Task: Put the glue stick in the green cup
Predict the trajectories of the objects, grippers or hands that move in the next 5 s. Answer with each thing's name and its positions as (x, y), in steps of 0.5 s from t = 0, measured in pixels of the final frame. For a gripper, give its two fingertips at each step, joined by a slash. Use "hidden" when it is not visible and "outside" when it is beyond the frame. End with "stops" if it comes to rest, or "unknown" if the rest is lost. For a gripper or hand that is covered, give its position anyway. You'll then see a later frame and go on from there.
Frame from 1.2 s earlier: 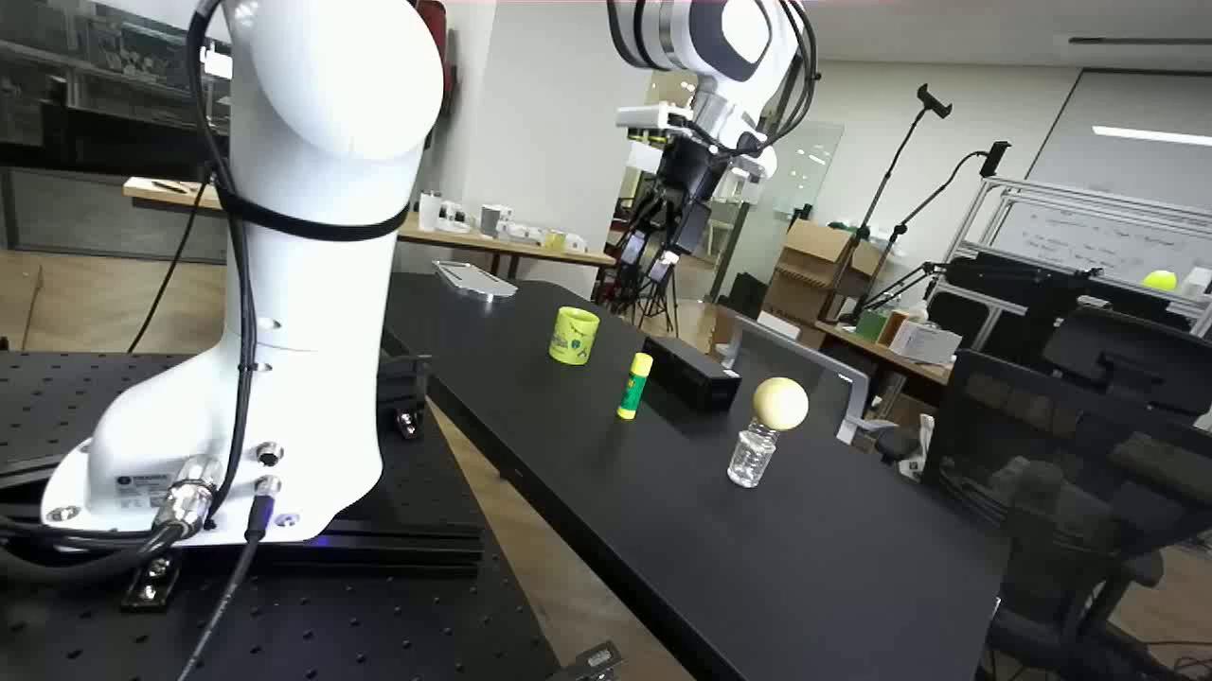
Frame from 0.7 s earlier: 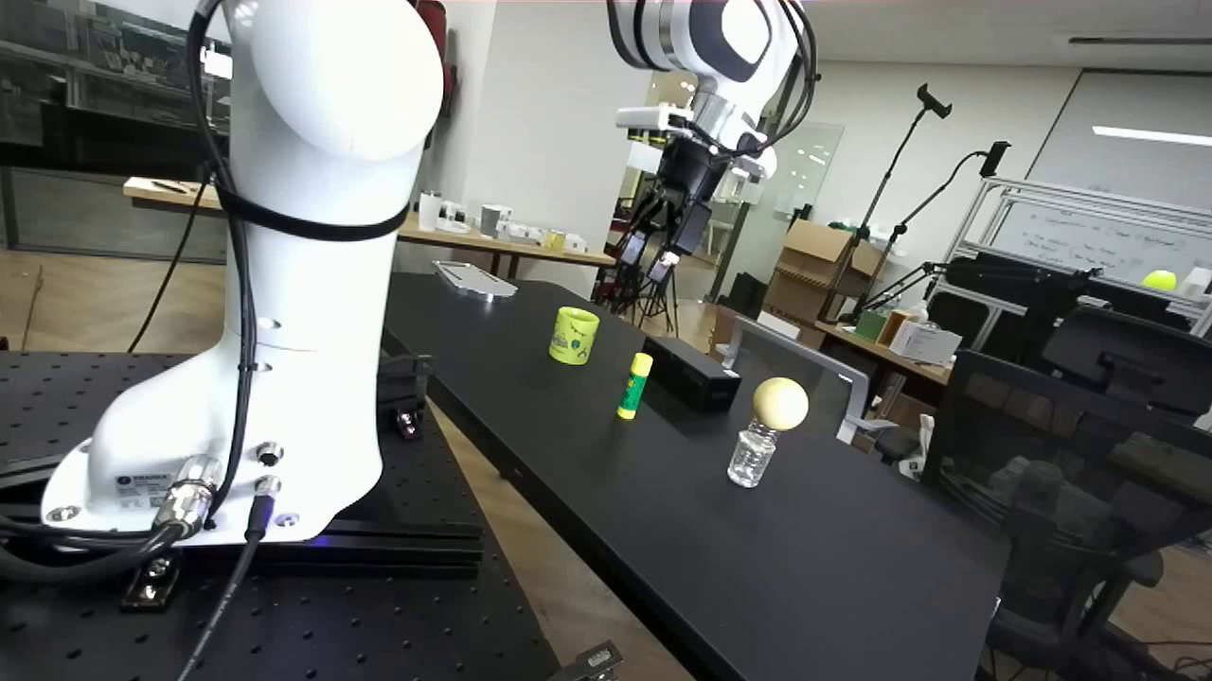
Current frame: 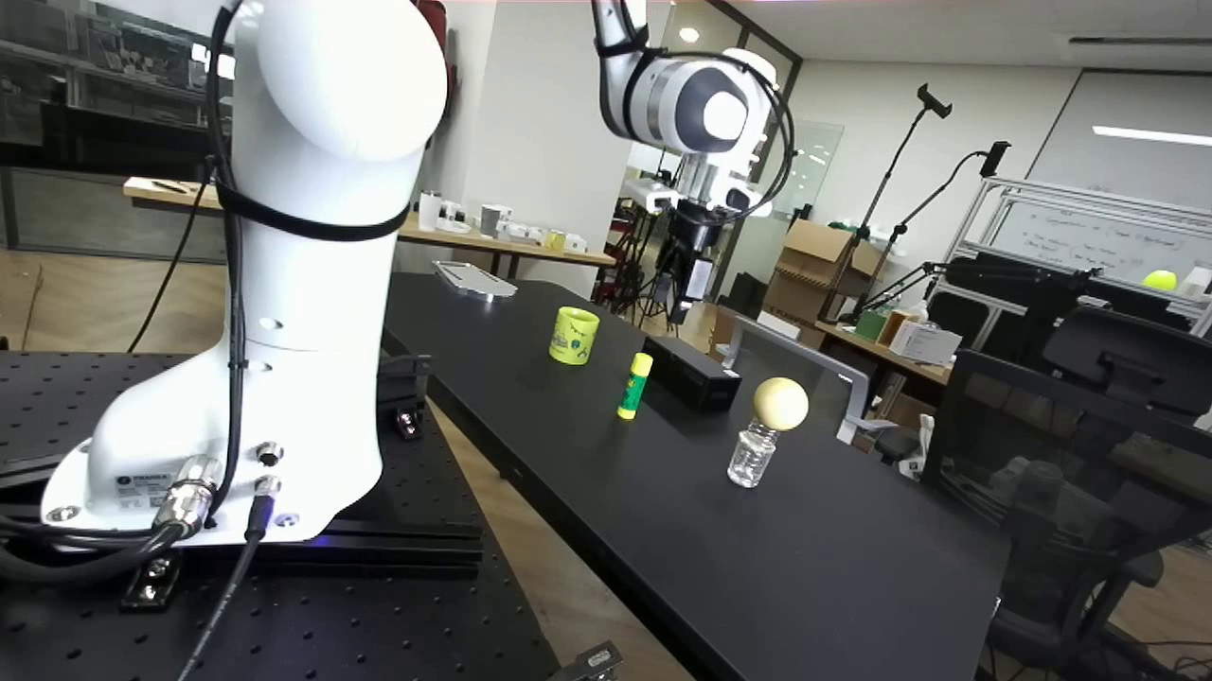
green and yellow glue stick: (634, 386) (634, 386) (634, 386) (634, 384) (626, 348) (618, 313) (610, 287) (604, 287) (598, 286) (582, 294) (577, 311)
gripper: (676, 321)/(661, 301) (672, 352)/(660, 334) (660, 368)/(649, 351) (646, 378)/(638, 364) (646, 367)/(643, 361) (659, 305)/(654, 300) (617, 274)/(609, 269) (620, 276)/(612, 271) (615, 274)/(606, 269) (592, 281)/(582, 277) (588, 299)/(578, 294)

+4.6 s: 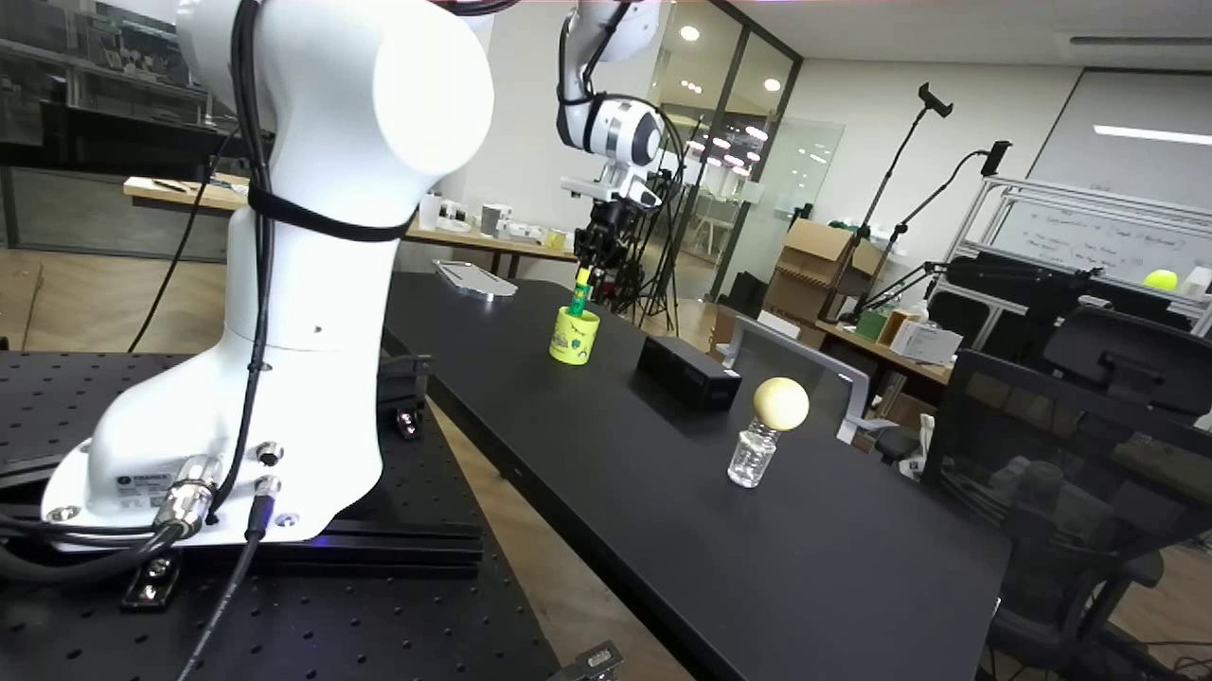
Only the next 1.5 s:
green and yellow glue stick: (579, 297) (576, 315) (570, 325) (570, 325)

